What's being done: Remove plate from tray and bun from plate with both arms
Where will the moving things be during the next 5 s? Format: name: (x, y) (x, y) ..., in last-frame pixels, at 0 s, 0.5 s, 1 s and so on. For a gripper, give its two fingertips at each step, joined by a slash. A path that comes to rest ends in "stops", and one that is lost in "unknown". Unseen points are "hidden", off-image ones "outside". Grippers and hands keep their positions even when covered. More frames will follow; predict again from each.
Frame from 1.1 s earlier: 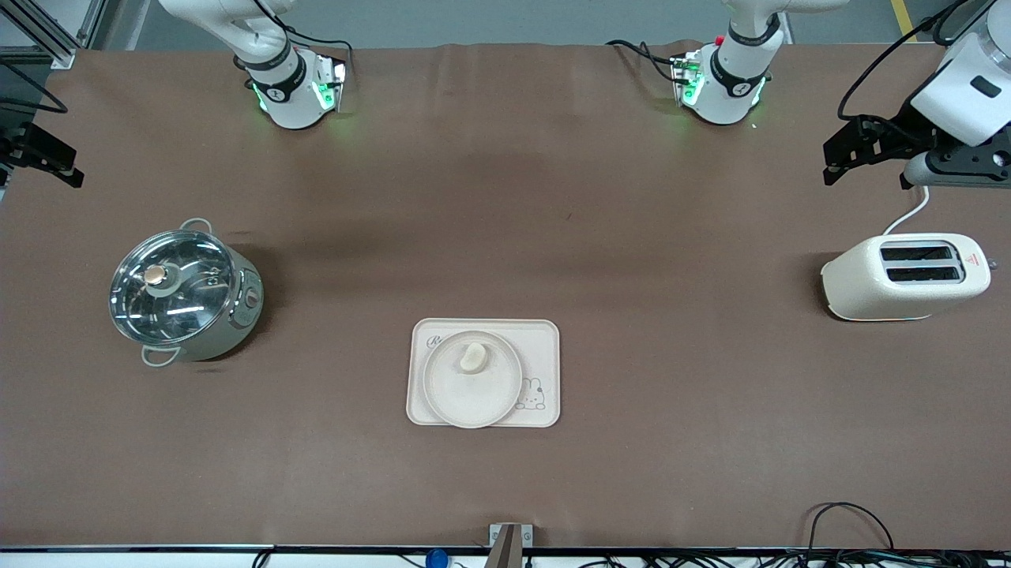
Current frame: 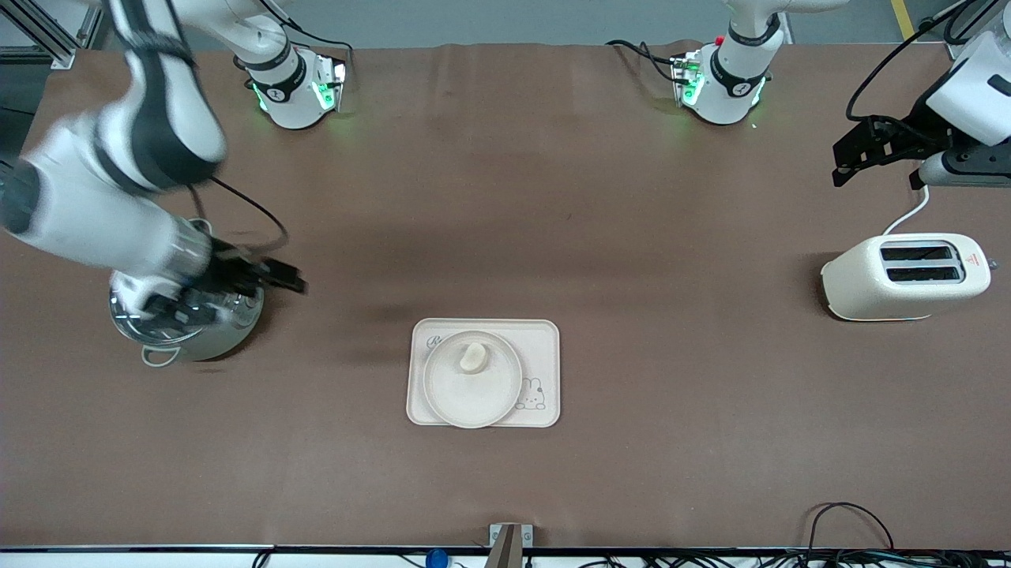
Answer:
round cream plate: (472, 379) (472, 379) (472, 379) (474, 379) (478, 356) (482, 287) (485, 254) stops
small white bun: (472, 358) (472, 358) (472, 358) (474, 359) (478, 336) (479, 268) (480, 237) (480, 237) hidden hidden hidden
robot's left gripper: (837, 182)/(909, 184) (839, 183)/(910, 185) (842, 184)/(913, 186) (841, 185)/(912, 187) (839, 187)/(909, 189) (826, 189)/(895, 192) (731, 234)/(793, 237) (588, 269)/(640, 262) (472, 250)/(516, 246) (457, 236)/(494, 237) (466, 235)/(492, 235)
robot's right gripper: (253, 291)/(297, 287) (377, 363)/(412, 366) (410, 375)/(438, 376) (429, 376)/(436, 376) (432, 363)/(434, 363) (440, 278)/(442, 277) (434, 264)/(443, 262) (372, 282)/(405, 279) (201, 268)/(248, 260) (98, 235)/(153, 232) (89, 213)/(145, 210)

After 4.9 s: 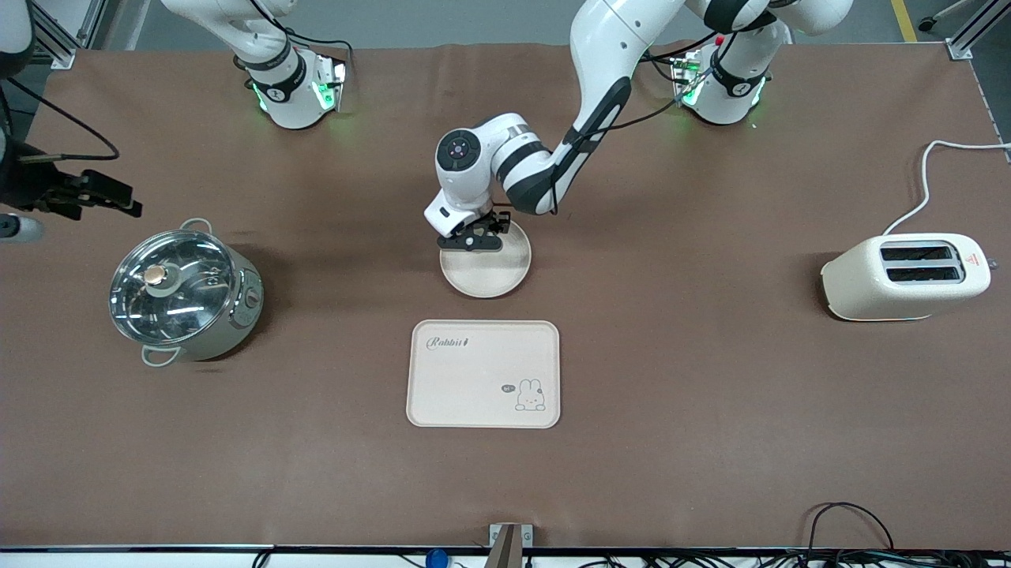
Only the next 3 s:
robot's left gripper: (464, 234)/(492, 235) (470, 240)/(486, 240) (556, 313)/(573, 308) (683, 367)/(701, 363) (710, 381)/(749, 371) (760, 365)/(814, 353) (835, 236)/(910, 234)
robot's right gripper: (82, 215)/(137, 212) (94, 191)/(149, 189) (52, 191)/(112, 192) (28, 196)/(92, 199) outside/(59, 197) (29, 207)/(91, 210) (35, 213)/(98, 215)

